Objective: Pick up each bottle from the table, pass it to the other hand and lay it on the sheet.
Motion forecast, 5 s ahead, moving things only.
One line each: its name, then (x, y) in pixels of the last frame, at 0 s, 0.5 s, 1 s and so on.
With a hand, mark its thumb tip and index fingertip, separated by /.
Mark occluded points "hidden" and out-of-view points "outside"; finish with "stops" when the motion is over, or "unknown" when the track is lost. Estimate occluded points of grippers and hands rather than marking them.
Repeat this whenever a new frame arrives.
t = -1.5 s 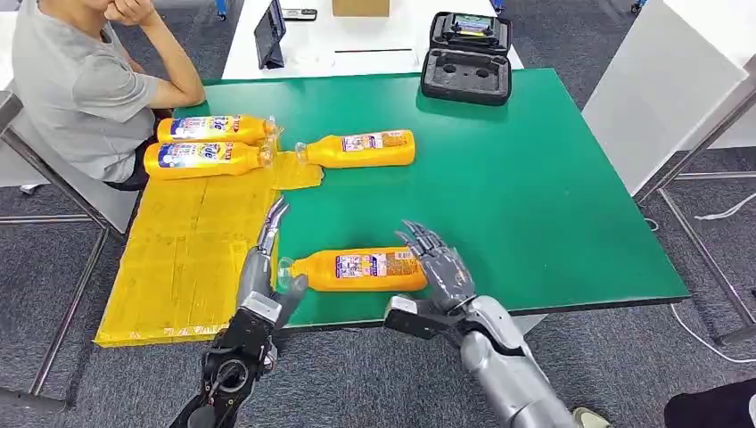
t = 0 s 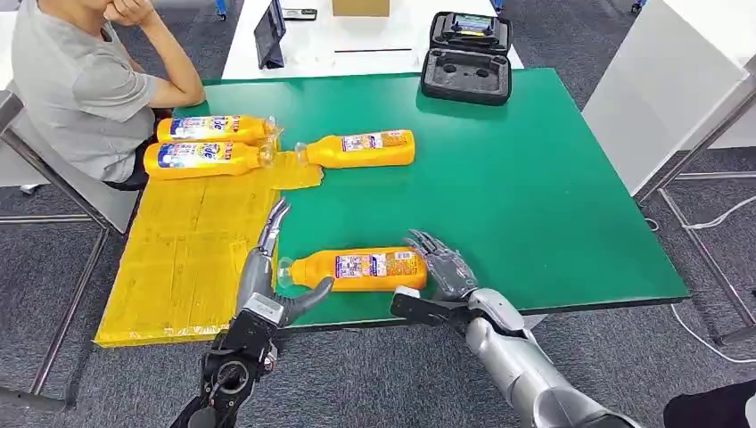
orange detergent bottle: (358, 270) (358, 270) (358, 270) (358, 264) (358, 262) (369, 252) (384, 237) (393, 214) (385, 196) (336, 220) (310, 242)
left robot hand: (330, 279)/(285, 199) (330, 280)/(285, 200) (330, 281)/(285, 201) (331, 281)/(284, 201) (331, 281)/(284, 201) (327, 278)/(277, 200) (320, 273)/(262, 197) (326, 277)/(270, 206) (341, 288)/(294, 221) (346, 288)/(301, 224) (337, 276)/(289, 211)
right robot hand: (400, 296)/(404, 239) (398, 293)/(400, 239) (395, 291)/(396, 240) (395, 285)/(398, 241) (395, 284)/(398, 241) (407, 285)/(412, 238) (418, 281)/(426, 233) (418, 264)/(435, 216) (410, 252)/(431, 200) (376, 271)/(392, 213) (358, 286)/(367, 228)

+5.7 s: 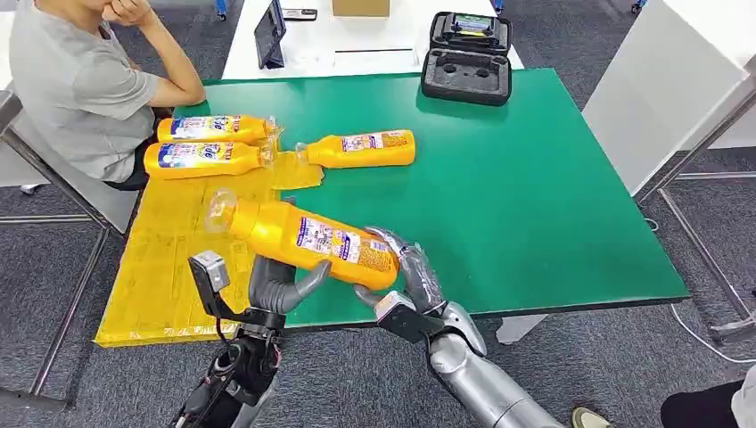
orange detergent bottle: (310, 240) (315, 236) (330, 212) (329, 210) (309, 228) (306, 228) (311, 227) stops
left robot hand: (327, 264)/(289, 200) (323, 267)/(297, 197) (331, 270)/(298, 203) (336, 274)/(298, 204) (334, 268)/(305, 193) (334, 266)/(305, 201) (337, 267)/(306, 208) (341, 269)/(307, 213) (342, 270)/(307, 216) (344, 271)/(308, 217) (349, 275)/(312, 217)
right robot hand: (356, 287)/(365, 228) (358, 290)/(369, 231) (365, 272)/(381, 214) (355, 273)/(373, 213) (337, 284)/(353, 222) (333, 287)/(349, 224) (336, 289)/(353, 227) (339, 292)/(356, 229) (340, 293)/(359, 231) (342, 295)/(359, 231) (343, 300)/(358, 232)

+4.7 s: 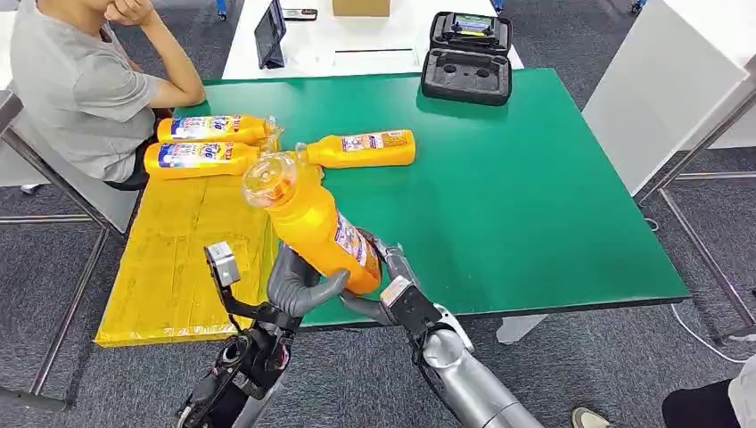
orange detergent bottle: (317, 228) (312, 233) (319, 227) (323, 227) (320, 229) (317, 232) (314, 233) (312, 233) (309, 233) (306, 231) (299, 233)
left robot hand: (346, 272)/(308, 218) (351, 277)/(314, 216) (351, 283)/(317, 220) (335, 274)/(317, 221) (352, 283)/(317, 221) (351, 282)/(315, 223) (349, 277)/(312, 223) (346, 273)/(310, 223) (343, 271)/(307, 223) (339, 265)/(294, 222) (323, 262)/(277, 219)
right robot hand: (343, 297)/(359, 231) (343, 301)/(357, 233) (346, 299)/(361, 229) (346, 294)/(364, 229) (347, 298)/(363, 231) (345, 300)/(360, 232) (343, 299)/(358, 233) (343, 298)/(363, 224) (345, 298)/(372, 211) (355, 288)/(387, 208) (362, 288)/(397, 214)

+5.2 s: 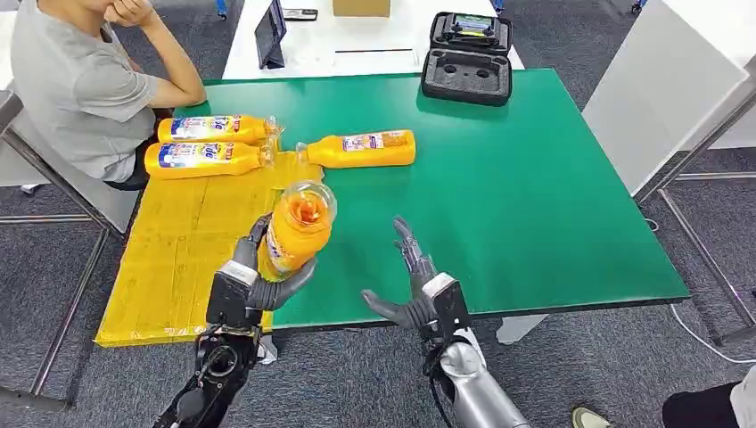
orange detergent bottle: (294, 234) (298, 234) (295, 235) (260, 228) (244, 221) (243, 227) (236, 232) stops
left robot hand: (314, 261)/(270, 216) (302, 265)/(283, 207) (280, 267)/(283, 208) (252, 255)/(255, 201) (239, 247)/(246, 195) (237, 253)/(244, 202) (231, 256)/(238, 207) stops
right robot hand: (364, 292)/(398, 219) (366, 294)/(402, 221) (369, 293)/(404, 219) (373, 292)/(410, 221) (376, 293)/(415, 222) (378, 291)/(418, 223) (378, 290)/(418, 223) (376, 292)/(416, 224) stops

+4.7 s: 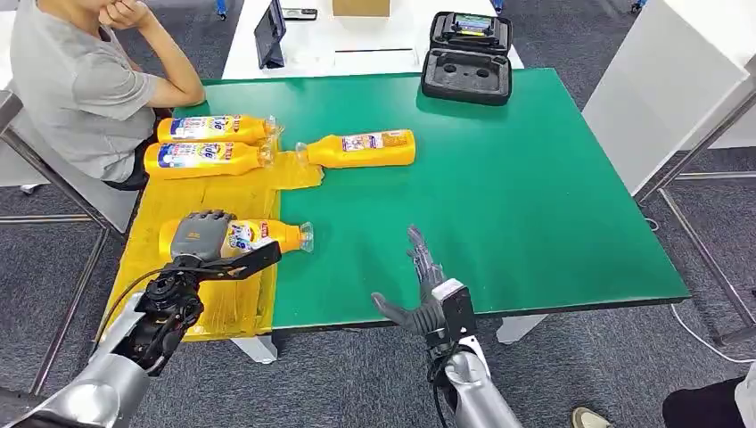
orange detergent bottle: (233, 239) (238, 233) (241, 231) (241, 233) (241, 233) (241, 233) (219, 215) (198, 196) stops
orange detergent bottle: (359, 149) (359, 149) (359, 149) (359, 149) (359, 149) (359, 149) (359, 149) (359, 149) (348, 210) (351, 261) (356, 257)
left robot hand: (227, 261)/(234, 214) (233, 259)/(238, 207) (238, 257)/(241, 202) (246, 253)/(247, 197) (260, 241)/(258, 186) (269, 225)/(266, 171) (269, 242)/(266, 185) (268, 259)/(267, 198) (259, 277)/(253, 212) (252, 291)/(243, 222) (247, 271)/(252, 262)
right robot hand: (373, 294)/(411, 227) (372, 293)/(410, 227) (371, 292)/(410, 227) (373, 293)/(411, 229) (374, 293)/(414, 231) (377, 292)/(415, 231) (377, 297)/(416, 234) (377, 302)/(417, 237) (393, 307)/(440, 242) (411, 313)/(464, 245) (415, 311)/(470, 241)
seated person's hand: (100, 17)/(106, 9) (100, 17)/(106, 9) (100, 17)/(106, 9) (96, 17)/(98, 9) (120, 71)/(114, 74) (195, 208)/(184, 234) (230, 181)/(229, 190) (265, 153)/(273, 146) (280, 203)/(284, 213) (297, 251)/(298, 278) (286, 151)/(291, 144)

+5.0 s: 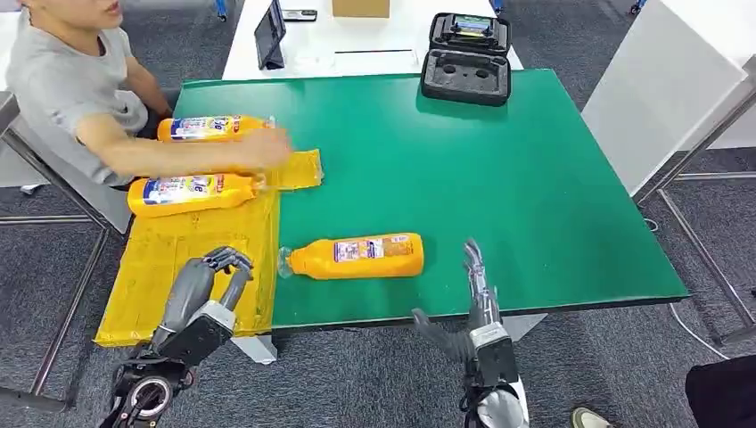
left robot hand: (247, 271)/(252, 262) (247, 273)/(256, 251) (254, 279)/(255, 237) (255, 278)/(251, 239) (251, 272)/(246, 250) (248, 265)/(242, 253) (245, 255)/(239, 222) (243, 244)/(236, 191) (246, 234)/(249, 195) (242, 225)/(243, 213) (238, 224)/(235, 220)
seated person's hand: (286, 151)/(291, 144) outside (103, 18)/(109, 9) (102, 19)/(110, 11) stops

